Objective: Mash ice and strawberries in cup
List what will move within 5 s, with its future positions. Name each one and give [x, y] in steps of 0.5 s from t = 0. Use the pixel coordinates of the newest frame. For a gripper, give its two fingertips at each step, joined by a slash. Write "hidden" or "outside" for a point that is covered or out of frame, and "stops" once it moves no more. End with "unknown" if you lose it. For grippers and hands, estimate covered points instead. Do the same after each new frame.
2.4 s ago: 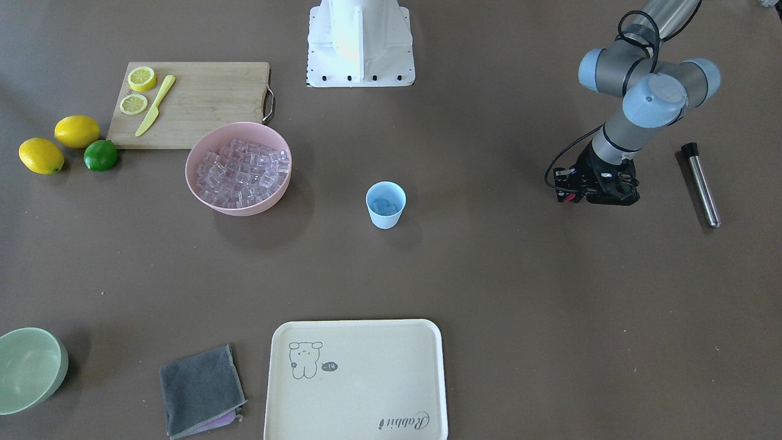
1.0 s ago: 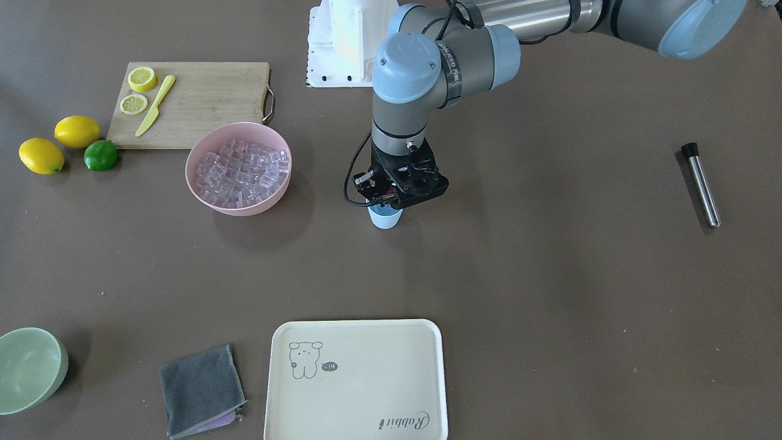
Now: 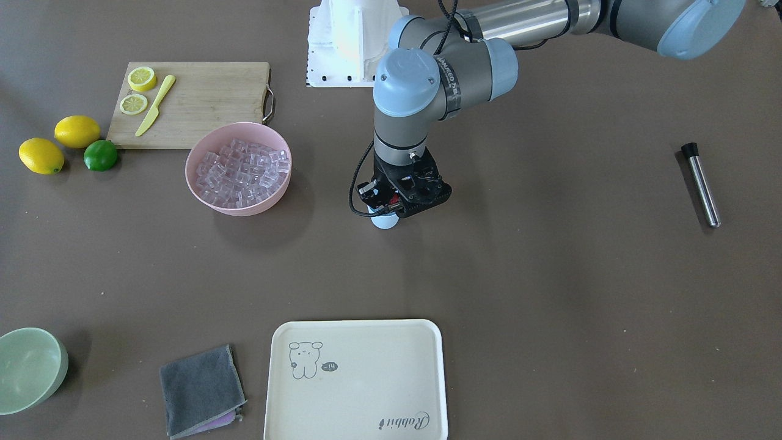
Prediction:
robot's left gripper: [400, 205]/[384, 211] [416, 194]/[381, 207] [454, 181]/[412, 193] [553, 182]/[511, 186] [671, 200]/[631, 200] [750, 199]/[709, 198] [752, 195]/[714, 198] [741, 197]/[704, 198] [723, 198]/[694, 199] [715, 198]/[692, 198] [707, 200]/[696, 199]

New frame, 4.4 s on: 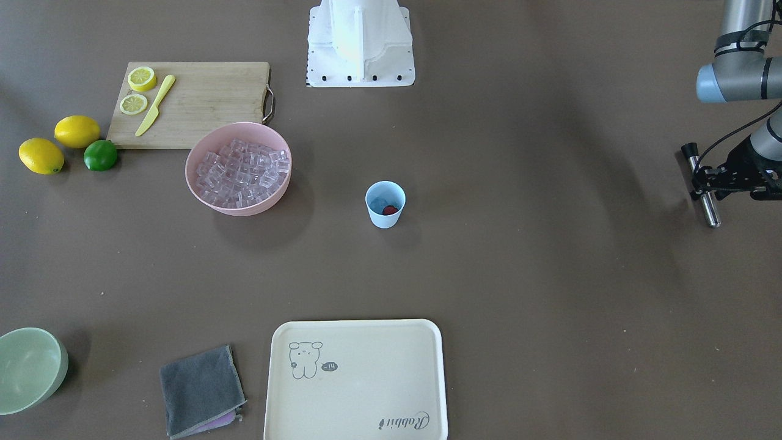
steel muddler with black tip: [701, 185] [699, 185] [685, 194] [659, 213] [595, 211] [501, 192] [428, 177] [408, 180] [390, 183] [389, 179] [388, 174]
robot's left gripper: [716, 198]/[692, 198] [708, 199]/[697, 199] [696, 210]/[684, 208] [657, 238]/[642, 232] [613, 234]/[596, 226] [509, 206]/[492, 196] [431, 181]/[413, 170] [406, 189]/[390, 178] [396, 187]/[381, 178] [398, 198]/[384, 189] [394, 185]/[380, 176]

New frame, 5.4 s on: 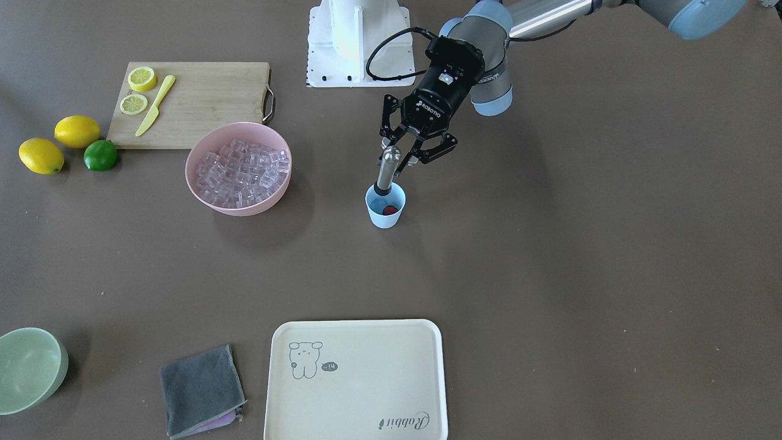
steel muddler with black tip: [387, 171] [393, 183] [396, 189] [394, 181] [421, 181] [508, 198] [595, 212] [664, 183] [715, 164] [728, 163] [719, 169]
robot's left gripper: [395, 176]/[380, 167] [400, 191]/[387, 182] [403, 195]/[390, 187] [400, 194]/[387, 185] [400, 179]/[386, 169] [469, 194]/[455, 185] [608, 229]/[595, 222] [688, 194]/[678, 193] [725, 179]/[716, 179] [738, 176]/[729, 176] [742, 176]/[731, 176]

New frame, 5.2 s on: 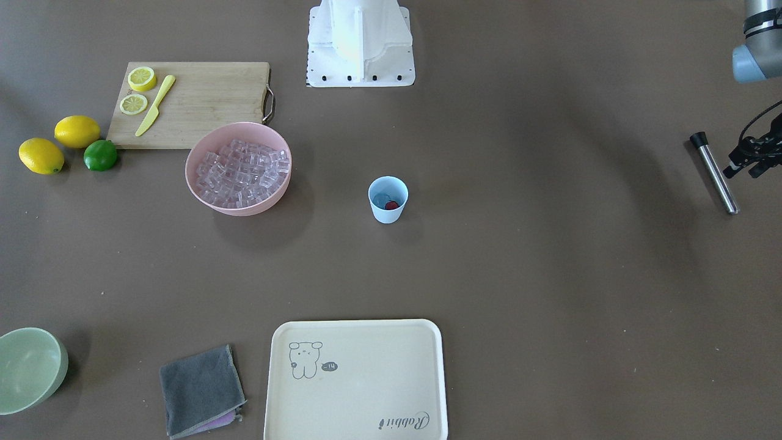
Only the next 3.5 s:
robot's left gripper: [747, 177]/[727, 177] [772, 175]/[737, 173] outside outside outside outside outside outside

